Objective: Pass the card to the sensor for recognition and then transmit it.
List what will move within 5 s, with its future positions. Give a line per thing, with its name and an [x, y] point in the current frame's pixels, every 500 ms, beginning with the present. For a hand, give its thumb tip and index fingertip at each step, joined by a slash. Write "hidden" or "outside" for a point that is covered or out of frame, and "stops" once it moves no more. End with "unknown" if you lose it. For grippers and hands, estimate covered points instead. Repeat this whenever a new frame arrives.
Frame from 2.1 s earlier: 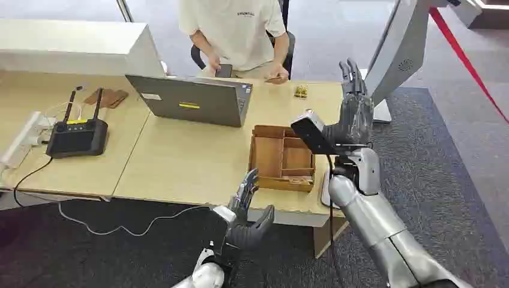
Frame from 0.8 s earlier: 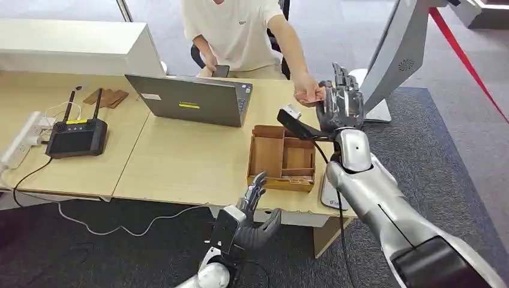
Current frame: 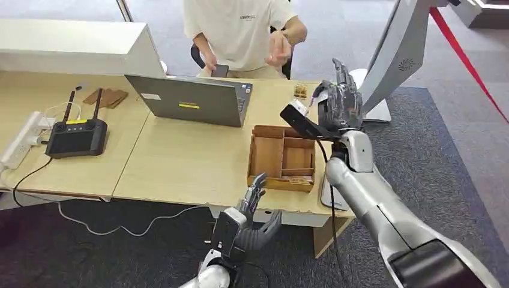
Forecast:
white ID card: [314, 99] [323, 126] [328, 140] [333, 153] [337, 166] [334, 175] [332, 178] [331, 179] [335, 166] [340, 136] [341, 108]
left robot hand: [279, 212]/[265, 174] [265, 212]/[247, 180] [266, 213]/[249, 179] [267, 213]/[251, 179] [268, 213]/[252, 178] [268, 213]/[252, 179] [265, 212]/[247, 179] [260, 211]/[242, 177] [259, 211]/[241, 177] [258, 211]/[241, 177] [265, 210]/[248, 174]
right robot hand: [315, 95]/[323, 84] [326, 129]/[323, 124] [332, 142]/[331, 136] [337, 156]/[339, 149] [341, 168]/[345, 161] [337, 177]/[340, 171] [334, 181]/[337, 176] [331, 184]/[333, 178] [334, 171]/[332, 164] [342, 141]/[339, 134] [346, 111]/[346, 104]
human hand on the right: [276, 54]/[268, 61] [268, 2]/[262, 0] outside outside outside outside outside outside outside [279, 21]/[291, 21] [301, 52]/[306, 56]

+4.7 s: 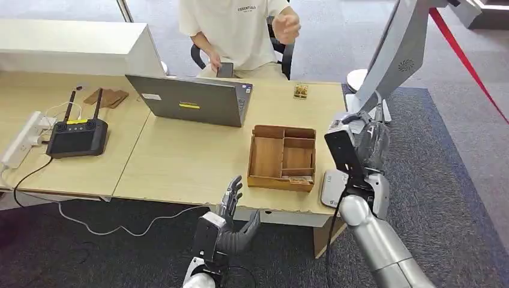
white ID card: [342, 123] [341, 98] [324, 85] [297, 84] [275, 91] stops
left robot hand: [258, 211]/[240, 177] [270, 209]/[253, 173] [273, 208]/[257, 172] [271, 209]/[255, 174] [266, 210]/[248, 176] [263, 210]/[245, 176] [259, 211]/[241, 177] [257, 211]/[239, 177] [258, 213]/[240, 178] [261, 212]/[243, 178] [264, 211]/[246, 176]
right robot hand: [346, 127]/[344, 121] [347, 100]/[348, 92] [346, 90]/[349, 79] [338, 94]/[349, 73] [309, 106]/[347, 66] [297, 134]/[325, 91] [286, 162]/[304, 117] [276, 187]/[285, 140] [276, 194]/[280, 150] [285, 193]/[291, 150] [296, 191]/[304, 148]
human hand on the right: [279, 21]/[291, 21] [315, 73]/[316, 79] [318, 87]/[318, 95] [297, 80]/[301, 86] [276, 83]/[281, 88] [273, 82]/[279, 88] [271, 82]/[277, 88] [270, 81]/[276, 87] stops

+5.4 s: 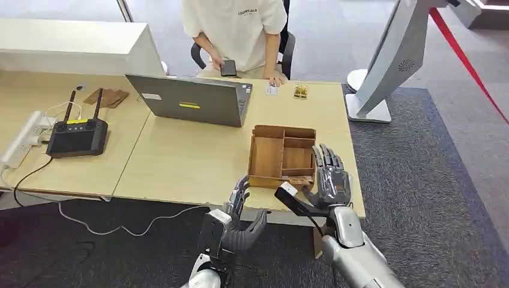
right robot hand: [305, 189]/[313, 147] [302, 187]/[309, 147] [299, 186]/[305, 146] [297, 183]/[301, 157] [296, 180]/[297, 169] [293, 180]/[296, 158] [288, 175]/[297, 137] [284, 177]/[291, 133] [281, 186]/[282, 142] [286, 188]/[286, 143] [296, 190]/[296, 147]

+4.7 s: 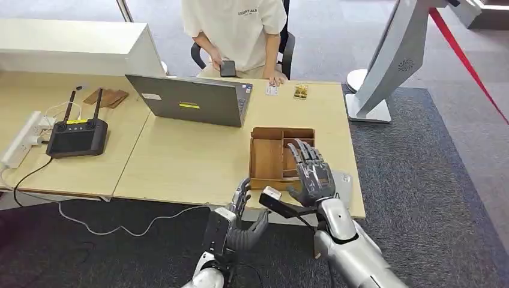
wooden organizer box: [282, 159] [282, 159] [282, 159] [282, 159] [283, 164] [284, 171] stops
thin key card: [297, 179] [297, 179] [297, 179] [300, 177] [305, 177] [309, 170] [313, 146] [317, 121] [316, 103] [311, 98] hidden
left robot hand: [266, 210]/[249, 178] [267, 211]/[250, 179] [268, 211]/[250, 179] [267, 211]/[249, 177] [265, 210]/[247, 176] [265, 209]/[247, 177] [269, 209]/[252, 176] [273, 210]/[257, 176] stops
right robot hand: [289, 189]/[289, 144] [301, 190]/[301, 149] [303, 189]/[303, 148] [306, 183]/[306, 158] [310, 178]/[310, 167] [314, 167]/[314, 156] [316, 142]/[317, 129] [319, 117]/[320, 102] [320, 103]/[321, 84] [317, 101]/[321, 64] [314, 97]/[323, 39]
human hand on the right: [267, 79]/[273, 85] [267, 79]/[273, 85] [267, 79]/[273, 85] [267, 79]/[273, 85] [267, 78]/[274, 83] [273, 81]/[282, 84] [289, 90]/[297, 93] [306, 99]/[312, 101] [314, 101]/[319, 103] [307, 88]/[313, 93] [303, 80]/[309, 85]

